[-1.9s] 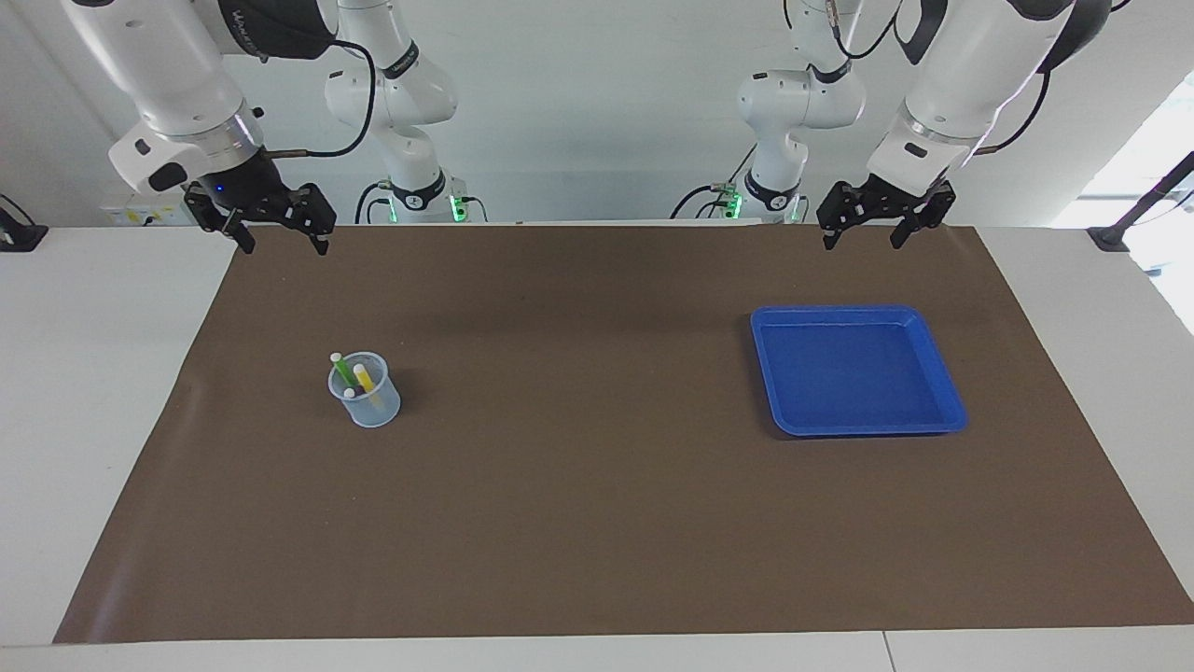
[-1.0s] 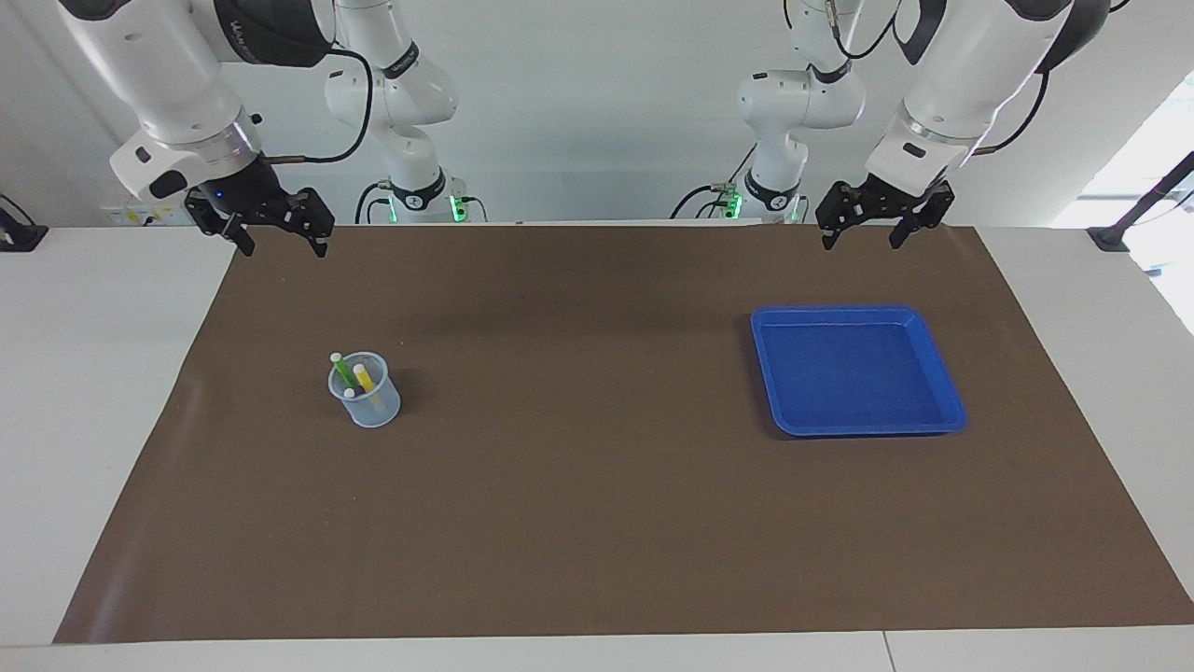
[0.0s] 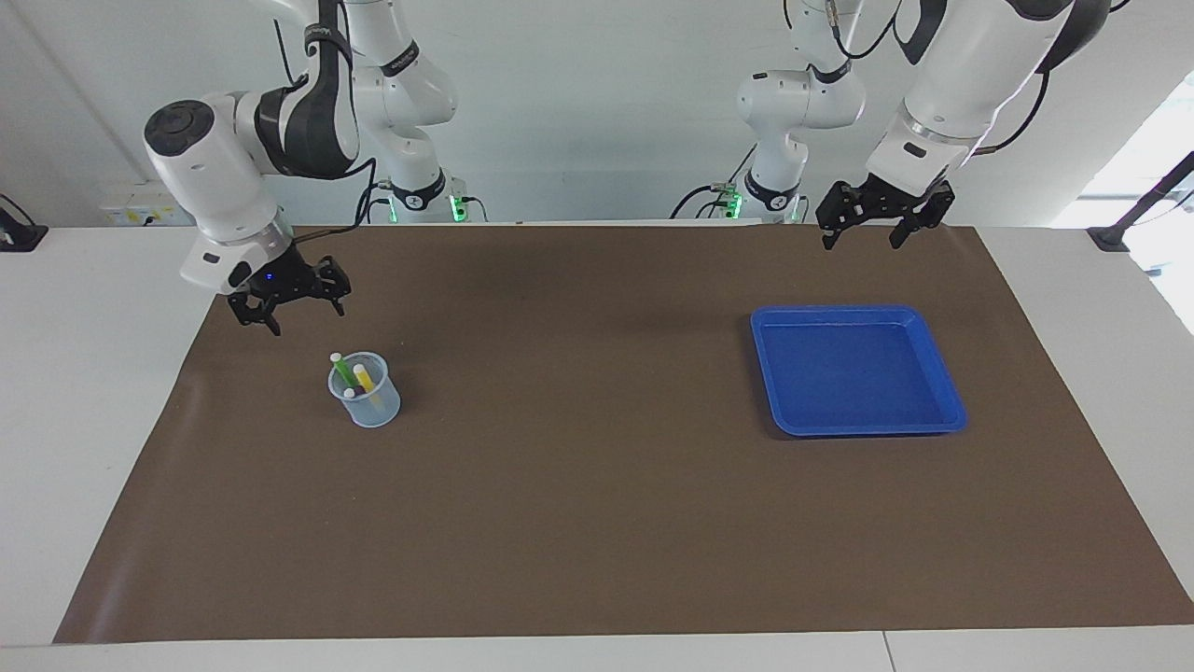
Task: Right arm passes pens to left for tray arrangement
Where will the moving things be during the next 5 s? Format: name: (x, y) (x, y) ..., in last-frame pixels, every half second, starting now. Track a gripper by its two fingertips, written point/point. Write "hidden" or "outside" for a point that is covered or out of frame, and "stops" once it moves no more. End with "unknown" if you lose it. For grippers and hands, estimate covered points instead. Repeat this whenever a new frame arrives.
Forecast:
green pen: (356, 383) (356, 383) (356, 383) (356, 383) (356, 383) (356, 381) (350, 366) (345, 314) (423, 303) (519, 284) (613, 249)
robot's left gripper: (832, 243)/(894, 241) (831, 243)/(894, 241) (831, 243)/(894, 241) (832, 243)/(894, 241) (831, 243)/(893, 241) (829, 242)/(891, 241) (829, 242)/(891, 241) (819, 240)/(879, 239) (759, 235)/(799, 224) (730, 241)/(743, 216) (699, 220)/(689, 192)
robot's right gripper: (280, 332)/(339, 314) (290, 359)/(346, 337) (303, 367)/(356, 344) (310, 368)/(356, 349) (321, 368)/(347, 357) (335, 366)/(345, 361) (324, 342)/(335, 337) (314, 293)/(326, 289) (388, 283)/(397, 281) (499, 266)/(506, 265) (584, 228)/(590, 229)

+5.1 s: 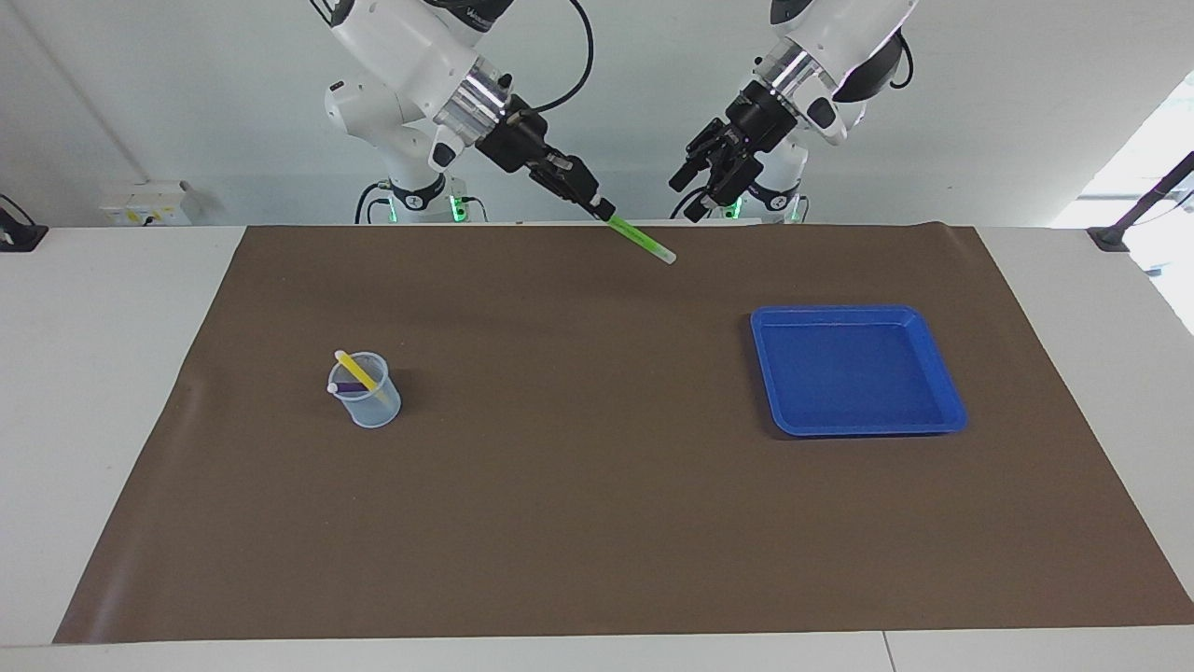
green pen: (640, 237) (664, 219) (673, 212) (676, 211) (677, 211) (677, 211) (677, 211) (677, 213) (681, 216) (702, 229) (745, 256)
robot's left gripper: (692, 216)/(677, 188) (687, 211)/(664, 180) (707, 226)/(677, 195) (705, 231)/(675, 200) (702, 236)/(676, 209) (696, 237)/(678, 217) (694, 236)/(678, 220) (688, 232)/(683, 226) (692, 233)/(686, 227) (718, 243)/(712, 237) (765, 276)/(764, 270)
robot's right gripper: (606, 216)/(611, 216) (634, 198)/(640, 199) (643, 192)/(649, 193) (646, 190)/(652, 191) (646, 190)/(652, 191) (646, 190)/(652, 191) (646, 190)/(652, 191) (646, 193)/(653, 194) (636, 197)/(651, 199) (528, 238)/(571, 242) (388, 273)/(441, 277)

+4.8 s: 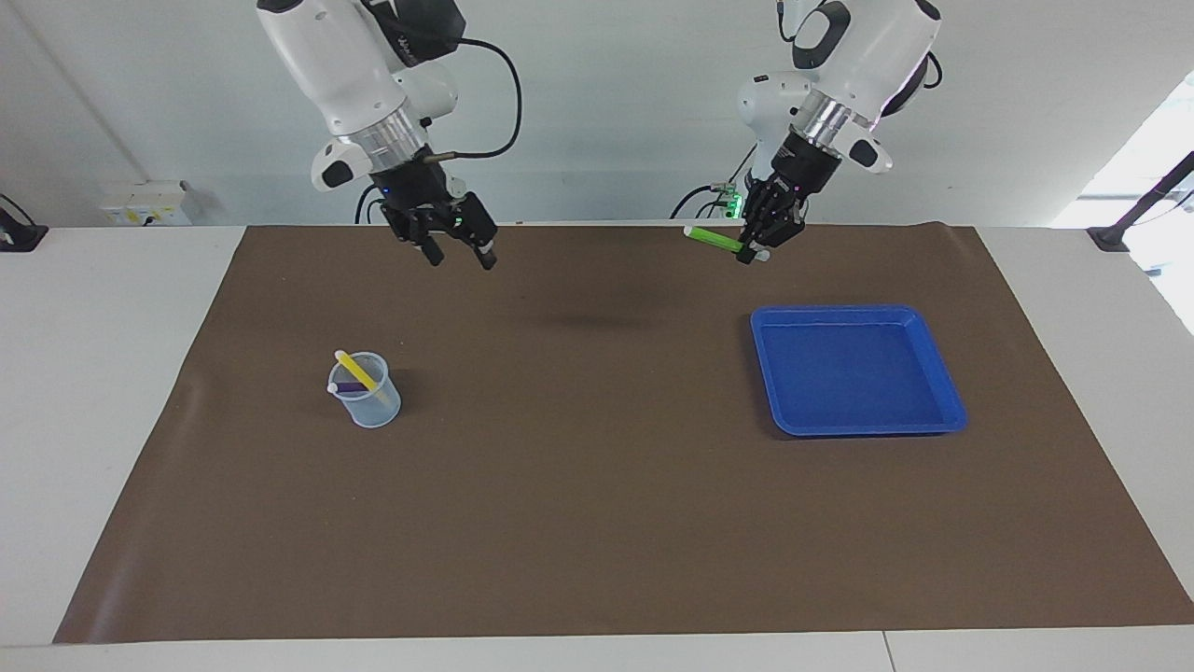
green pen: (726, 243) (774, 276) (806, 310) (838, 343) (826, 361) (818, 370) stops
robot's left gripper: (746, 262)/(742, 255) (789, 295)/(791, 289) (821, 337)/(827, 333) (844, 362)/(853, 360) (828, 379)/(837, 377) (821, 385)/(830, 384) (810, 387)/(846, 382) (810, 387)/(847, 382) (810, 375)/(846, 369) (808, 318)/(846, 308) (799, 278)/(828, 261)
robot's right gripper: (435, 264)/(484, 268) (342, 273)/(400, 277) (288, 257)/(352, 262) (268, 245)/(334, 251) (259, 249)/(327, 256) (260, 249)/(329, 255) (244, 263)/(314, 262) (261, 314)/(325, 311) (288, 366)/(348, 360) (307, 391)/(356, 385) (322, 395)/(351, 391)

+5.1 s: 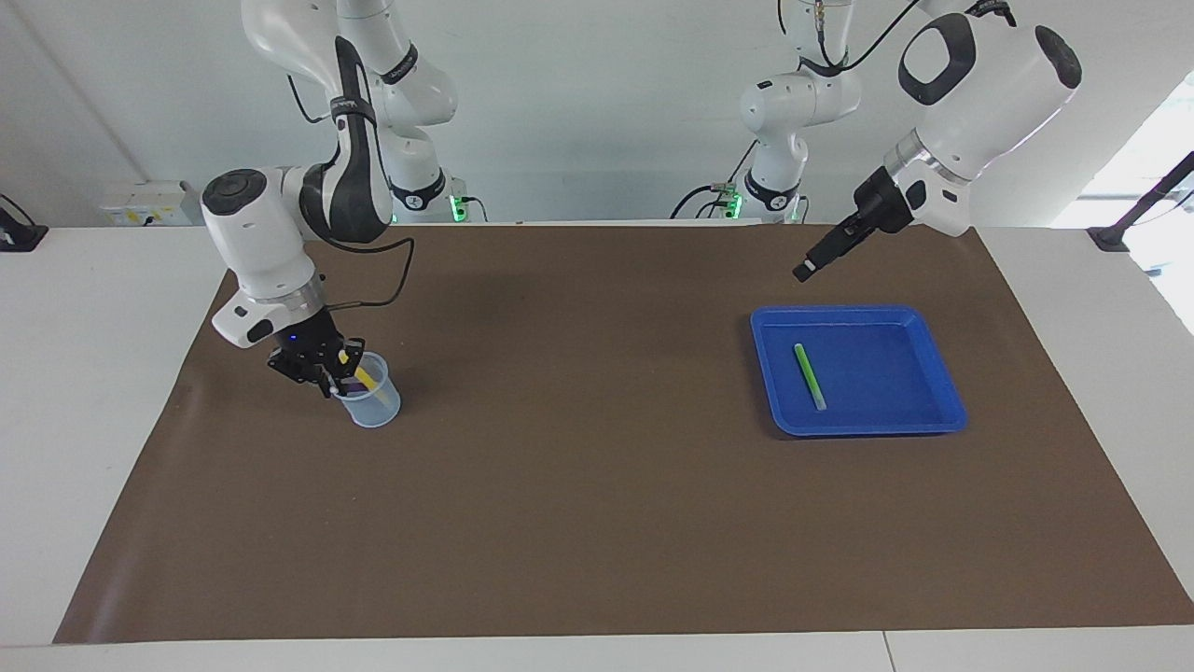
purple pen: (358, 390) (340, 385) (326, 330) (363, 304) (511, 287) (607, 255) (643, 238) (663, 226) (674, 216) stops
yellow pen: (364, 379) (346, 377) (336, 379) stops
robot's left gripper: (802, 275)/(827, 258) (812, 256)/(821, 237) (805, 249)/(804, 225) (787, 232)/(773, 204) (753, 219)/(729, 187) (688, 204)/(666, 176) (682, 210)/(662, 186) (686, 219)/(661, 197) (685, 233)/(663, 211) stops
robot's right gripper: (330, 395)/(345, 393) (326, 393)/(338, 392) (305, 328)/(318, 327) (339, 307)/(350, 306) (475, 289)/(482, 290) (573, 254)/(578, 257) (604, 240)/(609, 243) (627, 226)/(633, 229) (641, 216)/(647, 219) stops

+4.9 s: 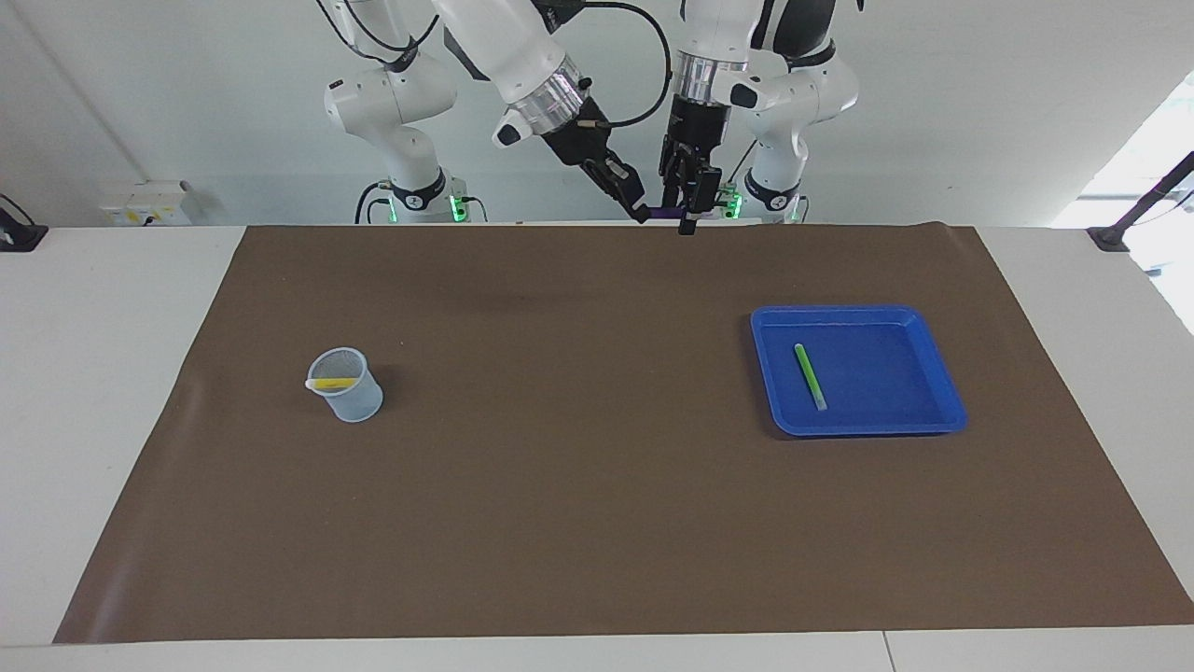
purple pen: (675, 215) (675, 215) (675, 215) (677, 217) (678, 217) (679, 217) (723, 231) (750, 234) (805, 256) (847, 314) (859, 356)
robot's left gripper: (686, 233)/(668, 212) (693, 228)/(675, 209) (695, 228)/(678, 210) (688, 225)/(683, 219) (689, 225)/(684, 220) (693, 225)/(688, 220) (732, 244)/(729, 238) (751, 244)/(756, 240) (803, 256)/(812, 255) (843, 315)/(853, 314) (862, 370)/(872, 370)
robot's right gripper: (641, 216)/(647, 219) (641, 217)/(647, 220) (641, 217)/(647, 220) (641, 217)/(646, 220) (641, 217)/(646, 220) (558, 242)/(589, 255) (424, 281)/(472, 291) (331, 316)/(388, 312) (288, 353)/(344, 337) (277, 386)/(329, 372) (291, 391)/(341, 382)

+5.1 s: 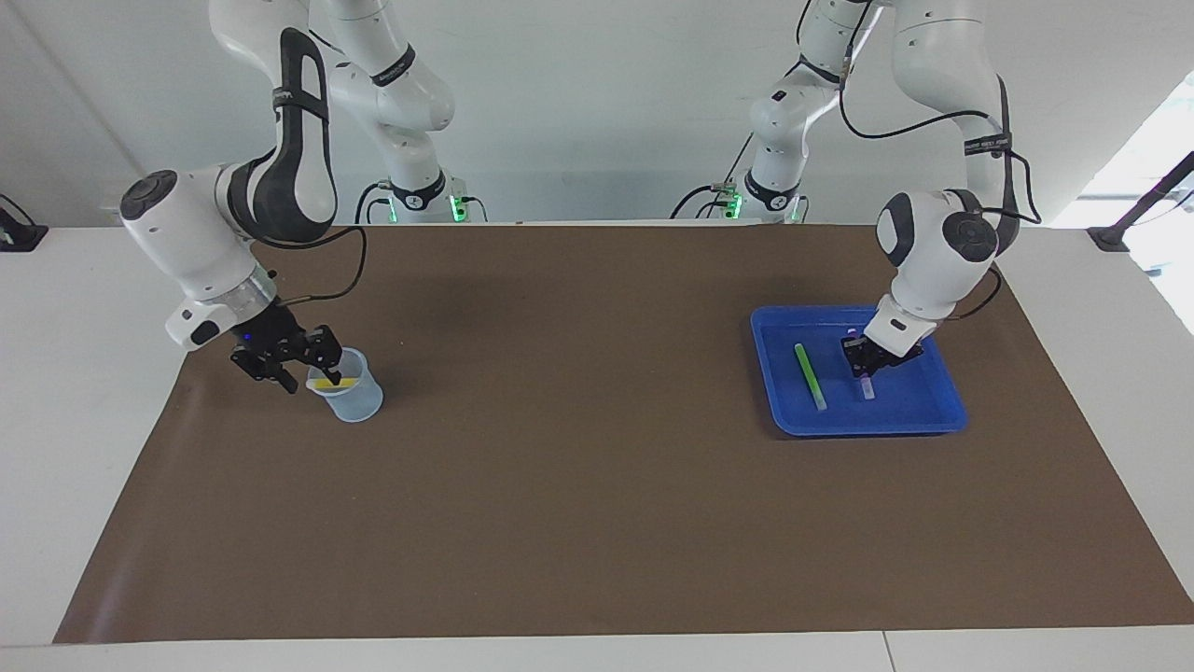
yellow pen: (340, 385) (340, 385) (340, 385) (341, 384) (341, 382) (340, 378) (342, 366) (364, 318) (445, 292) (551, 268) (642, 236)
robot's left gripper: (860, 372)/(870, 372) (849, 371)/(882, 371) (844, 369)/(892, 368) (851, 358)/(901, 357) (828, 312)/(881, 305) (778, 237)/(825, 223) (753, 215)/(793, 198) (753, 215)/(792, 197) (753, 215)/(792, 197) (753, 217)/(786, 194) (752, 232)/(740, 195)
robot's right gripper: (295, 390)/(338, 382) (306, 388)/(330, 383) (309, 384)/(332, 380) (306, 389)/(325, 386) (307, 393)/(326, 390) (312, 392)/(322, 390) (312, 382)/(323, 380) (323, 323)/(334, 322) (417, 298)/(426, 299) (519, 277)/(526, 279) (603, 241)/(608, 244)

